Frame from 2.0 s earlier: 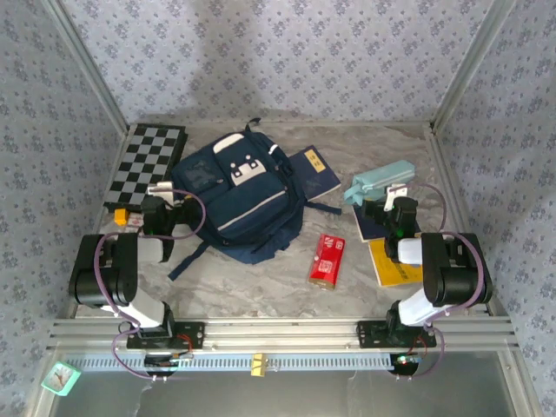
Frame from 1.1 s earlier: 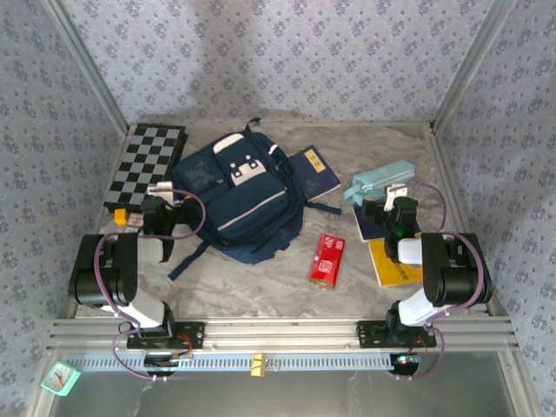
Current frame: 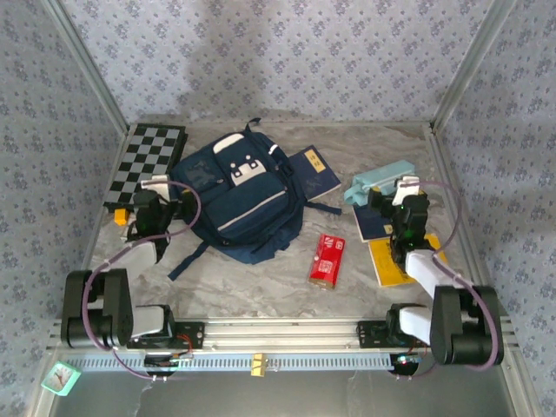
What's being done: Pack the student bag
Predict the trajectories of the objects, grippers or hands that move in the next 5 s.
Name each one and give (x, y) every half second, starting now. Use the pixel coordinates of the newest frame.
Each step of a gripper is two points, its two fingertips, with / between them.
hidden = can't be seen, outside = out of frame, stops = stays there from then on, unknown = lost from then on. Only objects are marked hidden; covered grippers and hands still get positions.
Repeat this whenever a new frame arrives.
navy book with yellow label: (312, 173) (312, 173) (312, 173) (312, 173) (312, 173) (313, 173) (318, 176) (324, 180) stops
left gripper: (191, 193)/(193, 215) (191, 198)/(196, 218) (191, 202)/(200, 221) (209, 212)/(216, 229) (228, 220)/(233, 236) (231, 214)/(236, 229) (225, 201)/(230, 216) (218, 198)/(221, 214) (232, 217)/(234, 235) (235, 232)/(238, 248) (214, 218)/(218, 232)
right gripper: (371, 189)/(368, 207) (353, 196)/(350, 213) (335, 203)/(332, 219) (310, 200)/(308, 215) (290, 197)/(288, 210) (291, 204)/(289, 214) (274, 219)/(272, 229) (267, 215)/(264, 228) (290, 194)/(288, 208) (283, 202)/(281, 215) (266, 211)/(264, 223)

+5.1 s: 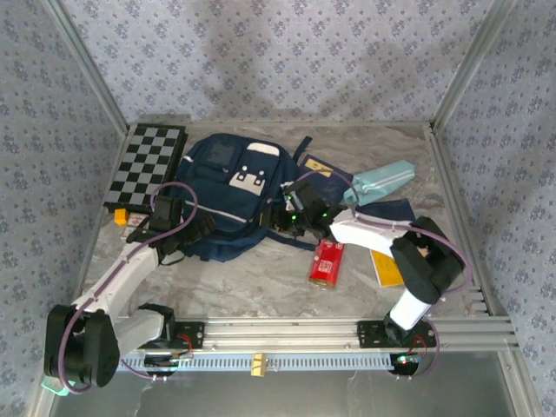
navy backpack: (233, 195) (231, 195) (228, 195) (229, 188) (229, 185) (228, 185) (228, 184) (227, 183) (226, 181) stops
left gripper: (210, 215)/(215, 229) (230, 227)/(234, 242) (245, 228)/(248, 242) (234, 218)/(237, 232) (239, 219)/(241, 234) (255, 229)/(255, 244) (270, 238)/(269, 254) (283, 226)/(280, 241) (292, 215)/(288, 229) (286, 212)/(283, 226) (277, 205)/(275, 220)
right gripper: (263, 213)/(261, 225) (283, 188)/(281, 202) (281, 189)/(278, 197) (279, 191)/(277, 199) (277, 191)/(275, 199) (276, 190)/(273, 197) (274, 189)/(271, 196) (274, 186)/(272, 193) (274, 181)/(272, 188) (273, 179)/(271, 186) (271, 175)/(270, 182)

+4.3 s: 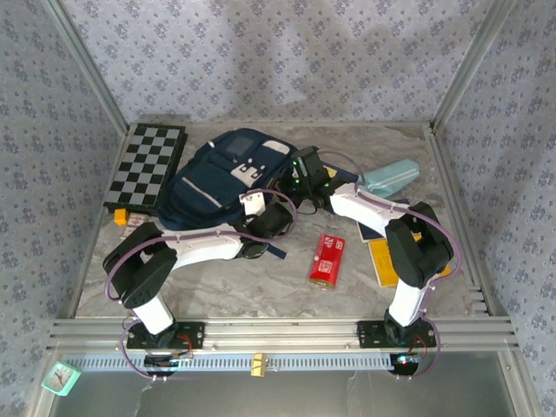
navy backpack: (225, 181) (224, 179) (223, 178) (222, 177) (222, 177) (222, 177) (230, 179) (238, 180) (239, 180) (244, 182) (250, 185)
left gripper: (289, 215)/(286, 228) (281, 208)/(278, 223) (272, 201)/(271, 217) (263, 198)/(263, 214) (252, 210)/(252, 226) (243, 222)/(242, 238) (248, 235)/(246, 252) (261, 232)/(259, 249) (264, 230)/(261, 247) (254, 234)/(252, 250) (244, 237)/(242, 253)
right gripper: (274, 180)/(272, 187) (272, 177)/(270, 184) (271, 174)/(269, 181) (269, 171)/(267, 178) (267, 172)/(265, 179) (267, 171)/(265, 178) (279, 165)/(277, 173) (287, 183)/(300, 200) (264, 207)/(275, 222) (274, 198)/(286, 213) (284, 190)/(296, 204)

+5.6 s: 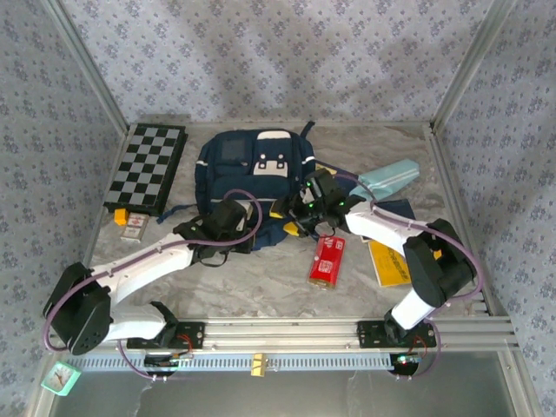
left gripper: (254, 237)/(250, 252) (262, 240)/(259, 254) (248, 238)/(245, 251) (235, 237)/(232, 249) (241, 238)/(238, 249) (236, 234)/(234, 244) (228, 229)/(226, 236) (220, 224)/(219, 229) (214, 209)/(214, 215) (213, 202)/(214, 211) (231, 196)/(234, 214)
right gripper: (270, 213)/(285, 229) (275, 221)/(282, 230) (284, 210)/(294, 220) (293, 200)/(305, 209) (267, 214)/(291, 231) (267, 218)/(288, 233) (274, 219)/(287, 229) (281, 220)/(286, 226) (273, 222)/(278, 227) (268, 221)/(277, 229) (300, 212)/(317, 228)

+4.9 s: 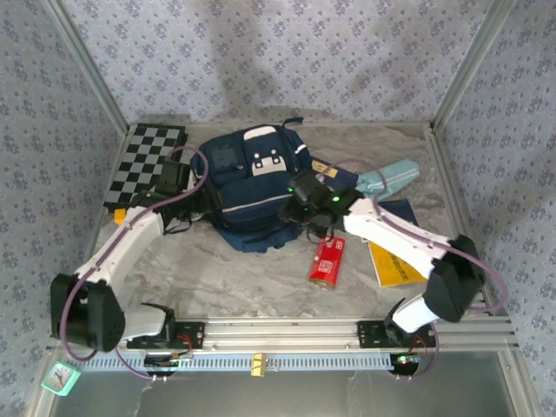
navy book with yellow label: (387, 220) (387, 220) (387, 220) (387, 220) (387, 220) (374, 219) stops
yellow book: (409, 260) (409, 260) (409, 260) (409, 260) (407, 261) (392, 273) (389, 275) (389, 275) (389, 275) (389, 275) (383, 269)
left gripper: (217, 192)/(221, 210) (286, 214)/(286, 231) (317, 208)/(314, 227) (324, 207)/(321, 226) (325, 207)/(322, 227) (329, 224)/(325, 243) (357, 234)/(352, 253) (369, 238)/(365, 255) (367, 241)/(364, 258) (373, 246)/(369, 262) (372, 244)/(369, 260)
right gripper: (280, 214)/(298, 228) (381, 206)/(395, 228) (409, 197)/(423, 222) (416, 202)/(429, 222) (412, 202)/(427, 224) (383, 208)/(406, 234) (398, 227)/(420, 255) (396, 244)/(415, 281) (393, 245)/(412, 286) (391, 251)/(409, 292) (388, 250)/(403, 290)

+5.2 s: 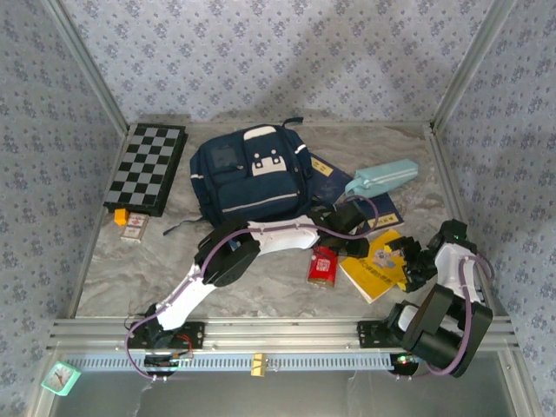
yellow book: (379, 265) (379, 264) (382, 263) (392, 251) (373, 206) (310, 179) (296, 172) (285, 167) (289, 163) (296, 146) (292, 145)
left gripper: (369, 242)/(367, 257) (369, 242)/(366, 257) (373, 240)/(370, 256) (368, 226)/(365, 243) (313, 182)/(312, 201) (254, 165)/(257, 185) (258, 170)/(260, 186) (261, 175)/(263, 188) (266, 173)/(267, 185) (274, 159)/(275, 169) (269, 160)/(271, 170)
right gripper: (386, 246)/(401, 286) (387, 248)/(398, 277) (392, 254)/(399, 270) (402, 245)/(407, 256) (383, 203)/(389, 213) (326, 176)/(332, 185) (310, 170)/(317, 179) (299, 166)/(308, 175) (303, 165)/(319, 181) (301, 161)/(321, 184) (304, 156)/(323, 181)

